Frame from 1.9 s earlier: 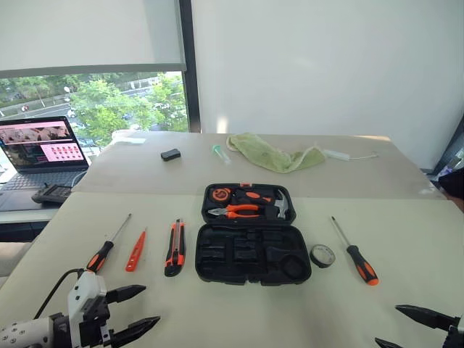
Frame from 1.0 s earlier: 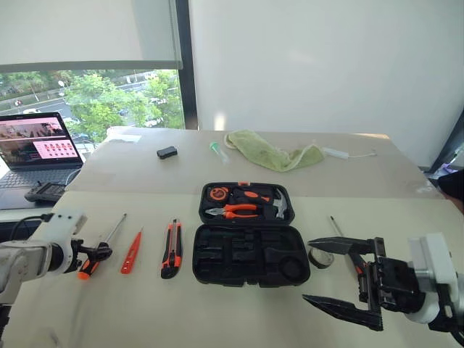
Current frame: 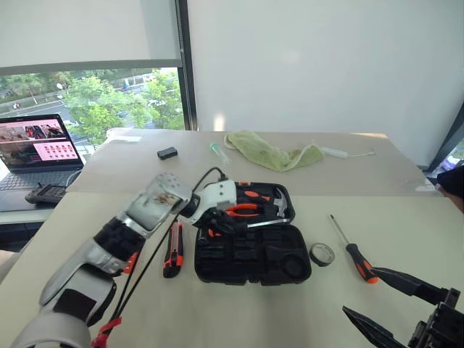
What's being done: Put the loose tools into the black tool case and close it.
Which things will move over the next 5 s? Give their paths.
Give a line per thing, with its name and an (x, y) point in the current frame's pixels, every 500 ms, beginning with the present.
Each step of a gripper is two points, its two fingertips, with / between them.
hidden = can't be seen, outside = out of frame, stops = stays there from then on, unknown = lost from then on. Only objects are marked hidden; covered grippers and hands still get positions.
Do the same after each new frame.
black and orange screwdriver: (248, 226) (244, 232) (244, 231) (244, 230) (243, 229) (241, 229) stops
black and orange screwdriver: (355, 252) (361, 255) (363, 256) (364, 257) (362, 258) (361, 257) (360, 256) (354, 248) (298, 238) (264, 236) (263, 238)
orange voltage tester pen: (135, 252) hidden hidden hidden (144, 249) (142, 250) (139, 251) stops
roll of black tape: (322, 254) (327, 257) (329, 258) (329, 259) (330, 260) (328, 259) stops
left gripper: (242, 224)/(245, 230) (240, 229)/(243, 233) (245, 227)/(243, 238) (251, 223)/(245, 243) (254, 223)/(244, 249) (247, 231)/(242, 263) (240, 238)/(240, 277) (235, 242)/(239, 282) (209, 239)/(215, 273) (195, 236)/(204, 270) (195, 238)/(204, 272)
right gripper: (369, 269)/(343, 307) (377, 275)/(347, 312) (377, 276)/(346, 312) (375, 275)/(345, 312) (374, 275)/(344, 311) (367, 269)/(349, 293) (361, 264)/(354, 274) (359, 259)/(356, 264) (302, 244)/(301, 249) (264, 233)/(263, 239) (263, 232)/(262, 239)

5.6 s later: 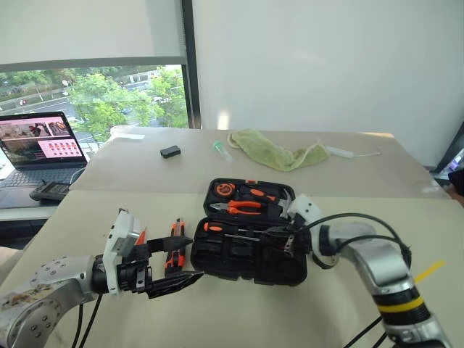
black tool case: (249, 233) (244, 236) (241, 236) (239, 234) (239, 234) (237, 234) (239, 234) (240, 234) (241, 233) (249, 232) (251, 232)
black and orange screwdriver: (237, 229) (232, 233) (230, 233) (227, 231) (226, 231) (225, 232) (227, 231) (228, 231) (231, 231) (238, 228) (239, 228)
black and orange screwdriver: (262, 240) (257, 243) (254, 244) (251, 241) (251, 240) (249, 242) (250, 241) (252, 241) (255, 241) (262, 240) (264, 241)
orange voltage tester pen: (138, 248) (134, 253) (131, 254) (128, 253) (128, 253) (127, 253) (127, 253) (128, 252) (130, 251) (163, 201) (226, 241)
orange and black utility knife: (175, 247) (171, 251) (168, 252) (165, 251) (165, 251) (164, 252) (165, 251) (166, 250) (168, 249) (175, 245) (177, 246)
roll of black tape: (325, 257) (317, 259) (314, 260) hidden hidden hidden hidden (316, 257) (318, 257) (325, 260) (326, 258)
left gripper: (194, 240)/(204, 273) (192, 240)/(203, 271) (189, 241)/(201, 272) (182, 247)/(193, 278) (180, 250)/(190, 282) (180, 249)/(190, 281) (162, 232)/(179, 254) (133, 235)/(153, 240) (136, 251)/(140, 254) (161, 201)/(167, 206) (217, 236)/(218, 245)
right gripper: (262, 231)/(260, 239) (254, 232)/(256, 243) (251, 233)/(254, 246) (249, 239)/(250, 248) (247, 242)/(247, 245) (248, 239)/(248, 243) (243, 238)/(242, 242) (266, 221)/(261, 248) (286, 222)/(281, 265) (293, 228)/(284, 270) (327, 248)/(310, 288)

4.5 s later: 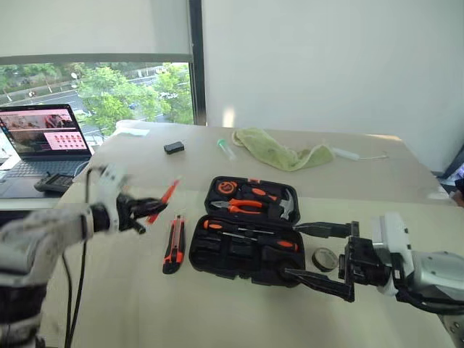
orange voltage tester pen: (163, 201) (226, 241) (226, 240) (226, 241) (225, 242) (226, 243) (224, 244) (227, 244) stops
orange and black utility knife: (175, 245) (177, 246) (176, 246) (175, 246) (176, 246) (178, 248) (175, 248) (178, 246) (178, 241) (229, 227) (236, 260)
left gripper: (161, 201)/(167, 206) (217, 236)/(218, 245) (218, 237)/(219, 246) (221, 232)/(224, 251) (225, 232)/(227, 251) (229, 239)/(228, 247) (232, 227)/(231, 231) (179, 216)/(194, 222) (173, 245)/(183, 249) (217, 224)/(219, 241) (218, 256)/(220, 270)
right gripper: (293, 228)/(284, 270) (327, 248)/(310, 288) (331, 252)/(311, 292) (334, 254)/(313, 294) (335, 254)/(314, 294) (335, 252)/(314, 293) (331, 249)/(312, 289) (324, 242)/(310, 282) (326, 240)/(314, 281) (325, 248)/(315, 291) (347, 257)/(341, 307)

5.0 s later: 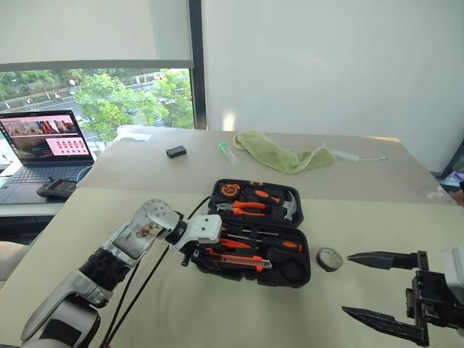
roll of black tape: (329, 260) (329, 260) (331, 260) (329, 259) (329, 259) (331, 260) (327, 258) (321, 259) (295, 263) (293, 268) (292, 268)
left gripper: (218, 256)/(220, 270) (234, 238)/(231, 260) (236, 252)/(235, 260) (243, 262)/(241, 267) (242, 257)/(240, 261) (234, 239)/(233, 249) (223, 233)/(228, 272) (217, 231)/(224, 268) (210, 226)/(219, 260) (204, 226)/(214, 258) (196, 203)/(215, 217)
right gripper: (347, 257)/(341, 307) (344, 259)/(337, 309) (343, 259)/(334, 307) (335, 268)/(323, 309) (331, 256)/(314, 288) (337, 251)/(316, 276) (333, 251)/(313, 269) (317, 259)/(313, 265) (292, 263)/(288, 270) (292, 262)/(286, 276) (304, 219)/(285, 232)

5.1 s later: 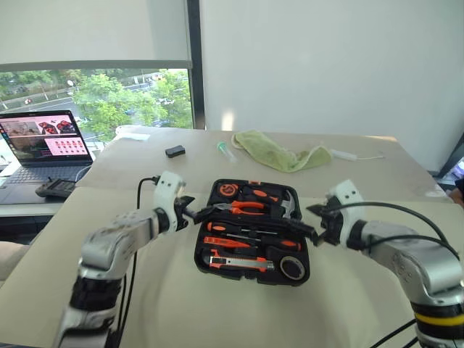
black tool case: (252, 233) (247, 233) (246, 230) (245, 234) (246, 250) (241, 268) (237, 286) (249, 250) (248, 242) (249, 242) (253, 239)
black and orange screwdriver: (241, 231) (235, 230) (233, 230) (232, 236) (233, 245) hidden hidden hidden hidden hidden hidden
black and orange screwdriver: (265, 241) (260, 241) (258, 241) (257, 248) (257, 259) hidden hidden hidden hidden hidden hidden
orange voltage tester pen: (228, 243) (223, 243) (221, 244) (218, 251) (218, 260) hidden hidden hidden hidden hidden hidden
orange and black utility knife: (238, 262) (233, 263) (231, 263) (228, 272) (227, 283) hidden hidden hidden hidden hidden hidden
roll of black tape: (292, 268) (286, 268) (285, 269) (284, 279) (285, 292) hidden hidden hidden hidden hidden hidden
left gripper: (194, 198)/(215, 207) (206, 198)/(211, 201) (207, 201)/(207, 205) (198, 205)/(199, 209) (191, 218)/(193, 224) (186, 235)/(186, 242) (181, 252)/(180, 260) (192, 254)/(192, 259) (195, 209)/(202, 222) (230, 226)/(227, 253) (232, 225)/(232, 252)
right gripper: (307, 208)/(285, 220) (304, 192)/(292, 206) (293, 209)/(291, 214) (300, 217)/(298, 221) (308, 238)/(305, 243) (307, 265)/(304, 269) (305, 291)/(304, 296) (293, 221)/(296, 239) (308, 231)/(298, 243) (273, 265)/(252, 283) (276, 263)/(257, 280)

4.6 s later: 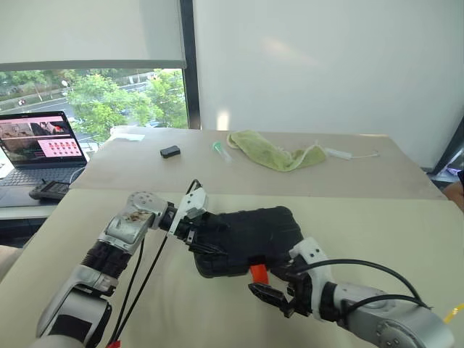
black tool case: (249, 242) (254, 239) (260, 235) stops
left gripper: (230, 226)/(227, 254) (233, 225)/(233, 252) (236, 223)/(239, 250) (239, 223)/(243, 250) (242, 223)/(246, 251) stops
right gripper: (270, 269)/(248, 286) (278, 261)/(259, 278) (285, 254)/(270, 271) (288, 250)/(274, 265) (290, 252)/(274, 263) (291, 255)/(274, 266) (289, 259)/(273, 269) (287, 260)/(273, 266) (287, 257)/(270, 264) (287, 258)/(273, 265) (283, 262)/(277, 265)

